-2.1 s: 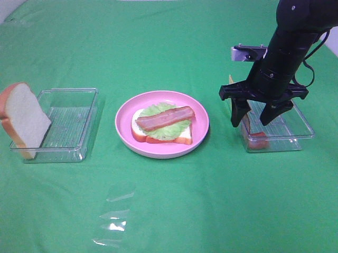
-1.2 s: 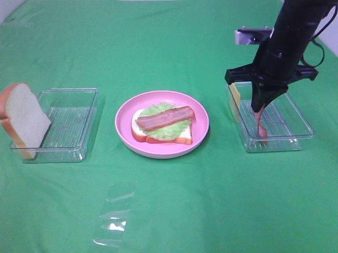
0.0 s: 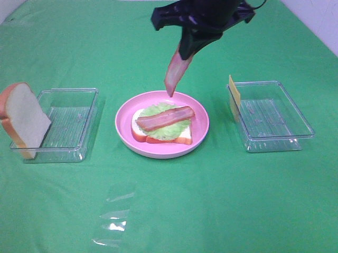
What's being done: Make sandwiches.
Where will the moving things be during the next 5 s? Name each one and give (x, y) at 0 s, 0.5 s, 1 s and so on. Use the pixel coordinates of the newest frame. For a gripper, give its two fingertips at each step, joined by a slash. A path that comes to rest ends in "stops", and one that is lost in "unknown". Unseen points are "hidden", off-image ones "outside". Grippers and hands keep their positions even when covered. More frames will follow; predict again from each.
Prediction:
bacon strip: (178, 70) (144, 104) (155, 114) (162, 117) (164, 118) stops
right gripper: (183, 60)/(187, 59) (146, 97)/(149, 96) (165, 107)/(169, 106) (180, 100)/(193, 95) (189, 82)/(217, 71) (198, 64)/(241, 47) (224, 55)/(272, 45) (219, 77)/(264, 68) (218, 91)/(254, 84) (220, 102)/(245, 97) (235, 96)/(243, 94)

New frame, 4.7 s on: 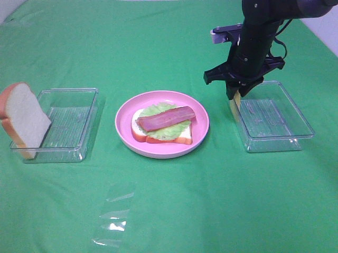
bacon strip: (166, 119) (166, 119) (166, 119) (166, 119) (166, 119) (166, 119) (169, 118) (173, 116) stops
yellow cheese slice: (236, 99) (240, 94) (243, 67) (219, 47) (175, 66) (149, 97) (155, 112) (165, 117) (166, 120) stops
right gripper: (230, 100)/(242, 97) (238, 93)/(244, 92) (243, 66)/(247, 65) (220, 46)/(223, 45) (176, 65)/(178, 63) (149, 97)/(151, 94) (161, 111)/(163, 109) (175, 111)/(182, 107) (176, 99)/(205, 86) (190, 92)/(235, 70) (229, 116)/(278, 88)

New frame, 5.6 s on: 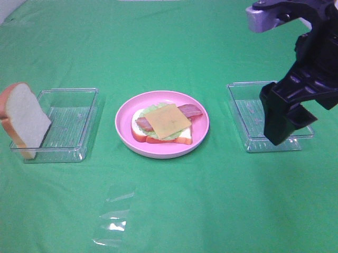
right gripper: (276, 145)/(329, 109) (334, 221)/(337, 200) outside outside outside outside outside outside outside outside outside

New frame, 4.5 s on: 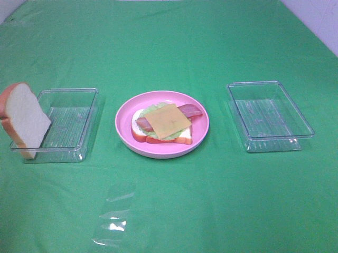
white bread slice: (24, 120) (24, 120) (24, 120) (24, 120) (24, 117) (26, 106) (29, 91) (58, 54) (128, 57) (165, 95) (171, 106)
left gripper: outside outside outside (32, 104)/(2, 112) (42, 110)/(8, 119) (35, 98)/(13, 105) (31, 82)/(20, 87) (58, 43)/(46, 50) (128, 46)/(117, 54) (167, 84)/(157, 93) (172, 94)/(161, 103)

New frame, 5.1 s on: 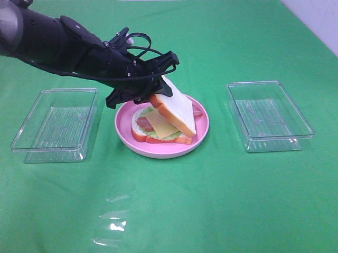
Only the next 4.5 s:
white bread slice: (172, 107) (166, 112) (160, 116) stops
left gripper: (172, 95)/(162, 104) (185, 91)/(145, 114) (161, 95)/(121, 114) (112, 85)/(61, 86) (66, 87)/(6, 74) outside outside outside outside outside

